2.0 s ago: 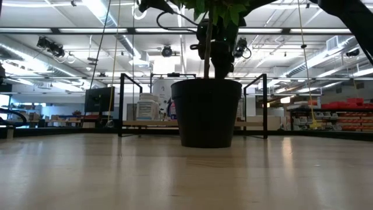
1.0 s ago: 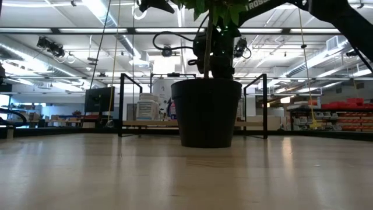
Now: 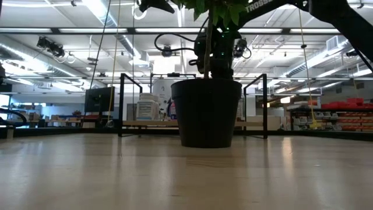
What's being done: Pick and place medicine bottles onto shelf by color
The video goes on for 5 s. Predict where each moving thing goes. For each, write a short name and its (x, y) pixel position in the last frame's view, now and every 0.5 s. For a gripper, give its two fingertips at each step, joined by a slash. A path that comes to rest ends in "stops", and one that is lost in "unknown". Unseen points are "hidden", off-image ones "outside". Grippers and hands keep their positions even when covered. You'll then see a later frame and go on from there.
robot's left gripper: (173, 12)/(178, 5) (173, 12)/(178, 5) (173, 12)/(178, 5) (174, 12)/(178, 5) (173, 12)/(178, 5) (169, 6)/outside outside outside (123, 8)/(123, 8) (123, 4)/(123, 4) (112, 18)/(112, 18)
robot's right gripper: (218, 98)/(218, 98) (219, 99)/(219, 99) (221, 104)/(221, 104) (224, 103)/(224, 103) (218, 87)/(218, 87) (222, 57)/(222, 57) (227, 38)/(227, 38) (253, 37)/(253, 37) (271, 52)/(271, 52) (268, 46)/(268, 47) (269, 60)/(269, 60)

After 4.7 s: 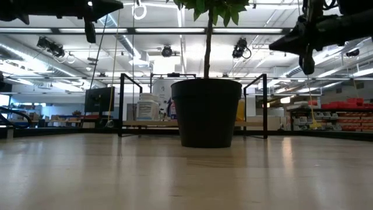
robot's left gripper: (123, 6)/(123, 6) (108, 21)/(108, 21) (102, 26)/(102, 26) (95, 31)/(95, 31) (96, 35)/(95, 32) stops
robot's right gripper: (268, 47)/(268, 48) (272, 70)/(272, 70) (278, 83)/(278, 83) (286, 71)/(286, 71) (283, 74)/(283, 74) (281, 30)/(281, 30) outside outside stops

